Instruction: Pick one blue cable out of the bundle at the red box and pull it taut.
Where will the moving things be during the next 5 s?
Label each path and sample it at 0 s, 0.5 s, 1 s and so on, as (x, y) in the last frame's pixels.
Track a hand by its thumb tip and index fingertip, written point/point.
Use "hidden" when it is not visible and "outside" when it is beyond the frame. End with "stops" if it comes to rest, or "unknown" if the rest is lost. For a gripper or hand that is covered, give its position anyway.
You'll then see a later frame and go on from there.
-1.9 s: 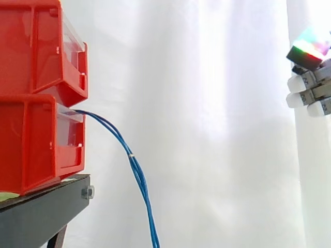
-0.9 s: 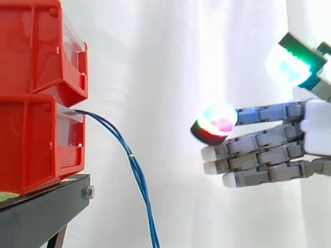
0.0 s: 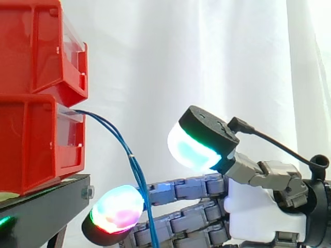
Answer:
blue cable: (136, 163) (137, 163) (144, 161) (147, 159) (151, 156) (159, 151) (169, 145) (179, 139) (184, 135) (191, 132) (193, 131)
blue cable: (135, 164) (136, 164) (143, 162) (146, 160) (150, 157) (158, 152) (168, 145) (178, 140) (183, 136) (190, 133) (191, 132)
blue cable with yellow tape: (133, 164) (134, 164) (141, 162) (145, 160) (149, 158) (156, 152) (167, 146) (176, 140) (182, 137) (188, 134) (190, 132)
five-fingered robot hand: (182, 159)/(128, 191) (179, 159)/(129, 184) (173, 159)/(135, 174) (164, 154)/(134, 160) (157, 145)/(134, 147) (161, 141)/(139, 138) (171, 136)/(151, 131) (180, 131)/(161, 127) (183, 125)/(164, 124) (196, 131)/(170, 122) (194, 114)/(172, 123)

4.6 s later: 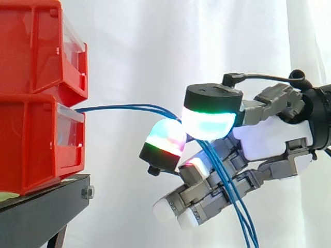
blue cable: (193, 132) (192, 131) (197, 129) (198, 128) (202, 125) (211, 119) (208, 119) (208, 119) (207, 121) (212, 119) (217, 109)
blue cable: (192, 133) (191, 132) (195, 130) (197, 129) (201, 125) (210, 119) (207, 120) (207, 119) (206, 121) (211, 119) (219, 111)
blue cable with yellow tape: (190, 133) (190, 132) (194, 130) (195, 129) (200, 126) (208, 120) (205, 120) (206, 120) (206, 121) (210, 120) (215, 110)
five-fingered robot hand: (202, 135)/(172, 122) (192, 109)/(172, 123) (192, 120)/(176, 121) (187, 105)/(177, 120) (185, 110)/(177, 114) (187, 100)/(178, 105) (192, 91)/(176, 105) (187, 100)/(177, 105) (181, 101)/(176, 106) (180, 98)/(174, 103) (183, 84)/(173, 91)

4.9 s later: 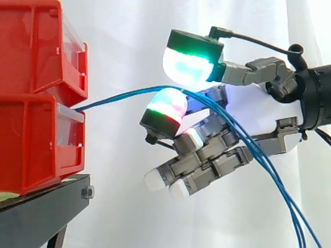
blue cable: (218, 110) (215, 109) (211, 108) (214, 106) (213, 107) (209, 109) (209, 107) (210, 107) (207, 107) (204, 107) (200, 108)
blue cable: (219, 111) (216, 111) (212, 110) (214, 109) (212, 107) (207, 111) (207, 109) (209, 108) (204, 109) (194, 116) (176, 132)
blue cable with yellow tape: (216, 111) (213, 110) (208, 110) (206, 107) (209, 107) (199, 115) (131, 162) stops
five-fingered robot hand: (183, 83)/(173, 91) (181, 87)/(173, 90) (185, 90)/(174, 92) (194, 91)/(173, 91) (183, 87)/(173, 91) (197, 103)/(174, 92) (185, 77)/(172, 92) (178, 88)/(173, 91) (188, 91)/(172, 93) (191, 90)/(172, 94) (186, 82)/(171, 95)

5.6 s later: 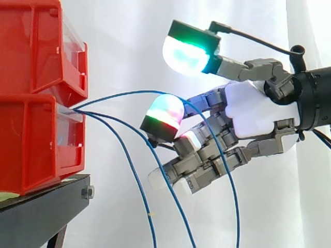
blue cable: (195, 109) (199, 110) (195, 112) (195, 110) (199, 104) (202, 99) (205, 93) (208, 88) (211, 82) (210, 86) (208, 88)
blue cable: (153, 151) (154, 153) (152, 154) (153, 154) (155, 154) (158, 154) (155, 155) (149, 156) (134, 158) (137, 160) (137, 160)
five-fingered robot hand: (180, 71)/(171, 97) (176, 92)/(171, 98) (180, 99)/(171, 101) (184, 101)/(172, 101) (186, 96)/(173, 96) (188, 90)/(175, 91) (187, 84)/(174, 84) (186, 78)/(173, 78) (184, 73)/(171, 72) (185, 77)/(172, 77) (185, 79)/(173, 79)

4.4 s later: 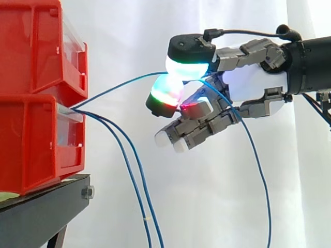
blue cable: (210, 86) (208, 88) (207, 88) (219, 81) (221, 78) (216, 88) (214, 96) (214, 103) stops
five-fingered robot hand: (185, 77)/(172, 76) (185, 79)/(173, 79) (185, 80)/(173, 79) (191, 71)/(179, 70) (195, 70)/(181, 67) (198, 82)/(185, 78) (200, 90)/(187, 88) (201, 96)/(188, 96) (198, 95)/(188, 98) stops

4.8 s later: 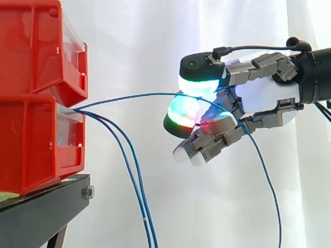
blue cable: (214, 104) (215, 101) (214, 98) (212, 97) (213, 97) (214, 97) (214, 99) (216, 122) (214, 141) (208, 150) (202, 156)
five-fingered robot hand: (197, 94)/(188, 98) (198, 91)/(189, 95) (199, 89)/(190, 93) (199, 87)/(190, 92) (201, 85)/(190, 92) (202, 86)/(190, 92) (201, 90)/(191, 93) (216, 117)/(207, 120) (227, 141)/(218, 144) (231, 153)/(221, 156) (233, 163)/(221, 165)

